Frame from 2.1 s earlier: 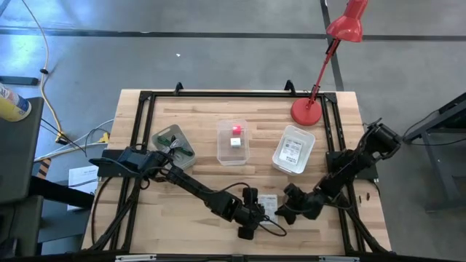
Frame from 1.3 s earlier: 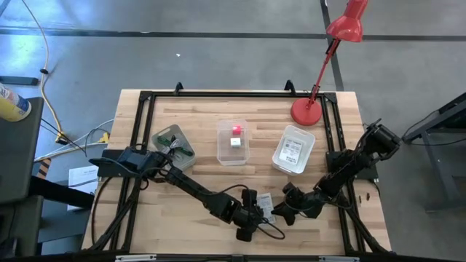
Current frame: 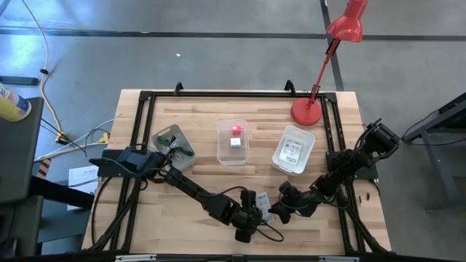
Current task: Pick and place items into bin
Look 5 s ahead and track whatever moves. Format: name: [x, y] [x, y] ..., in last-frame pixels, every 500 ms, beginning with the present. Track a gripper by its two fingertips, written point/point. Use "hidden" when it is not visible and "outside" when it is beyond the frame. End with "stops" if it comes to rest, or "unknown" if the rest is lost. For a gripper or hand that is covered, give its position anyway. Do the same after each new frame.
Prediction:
white labelled packet: [261, 207] [261, 207] [260, 207] [259, 207] [260, 204] [266, 193] [275, 176] [281, 162] [286, 150] [291, 146] [293, 146]
robot's left gripper: [259, 208]/[257, 220] [258, 208]/[257, 219] [258, 208]/[257, 220] [253, 204]/[250, 216] [238, 195]/[236, 206] [230, 192]/[228, 202] [230, 191]/[229, 201] [230, 191]/[229, 200] stops
robot's right gripper: [267, 210]/[268, 207] [266, 210]/[267, 208] [267, 209]/[267, 208] [267, 207]/[267, 207] [269, 204]/[269, 204] [275, 195]/[275, 194] [284, 178]/[285, 178] [290, 163]/[290, 163] [294, 151]/[295, 150] [298, 146]/[298, 146] [303, 145]/[303, 145]

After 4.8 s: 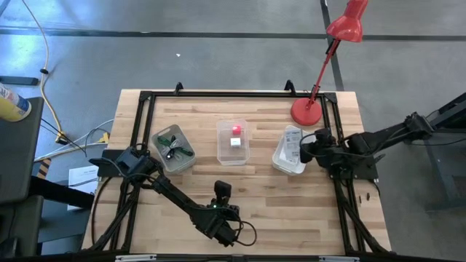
robot's left gripper: [230, 187]/[229, 196] [230, 187]/[229, 196] [230, 187]/[229, 196] [231, 186]/[229, 196] [235, 181]/[231, 188] [238, 160]/[241, 168] [289, 170]/[288, 182] [284, 140]/[281, 154] [256, 128]/[256, 142] [217, 130]/[220, 143] [191, 134]/[196, 145]
robot's right gripper: [301, 145]/[302, 145] [299, 147]/[300, 147] [298, 150]/[301, 149] [295, 147]/[300, 145] [287, 147]/[290, 141] [284, 169]/[283, 161] [281, 166]/[280, 158] [287, 146]/[287, 138] [299, 141]/[299, 134] [301, 146]/[300, 139] [301, 146]/[300, 139]

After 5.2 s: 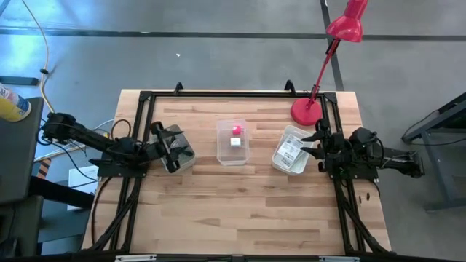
robot's left gripper: [185, 133]/[190, 145] [176, 133]/[181, 145] [175, 134]/[179, 147] [174, 129]/[180, 141] [169, 129]/[175, 141] [171, 136]/[175, 150] [182, 139]/[184, 151] stops
robot's right gripper: [301, 147]/[300, 140] [301, 150]/[300, 143] [299, 152]/[298, 146] [296, 149]/[296, 143] [296, 148]/[296, 141] [297, 147]/[297, 141] [293, 147]/[294, 140] [293, 155]/[292, 149] stops

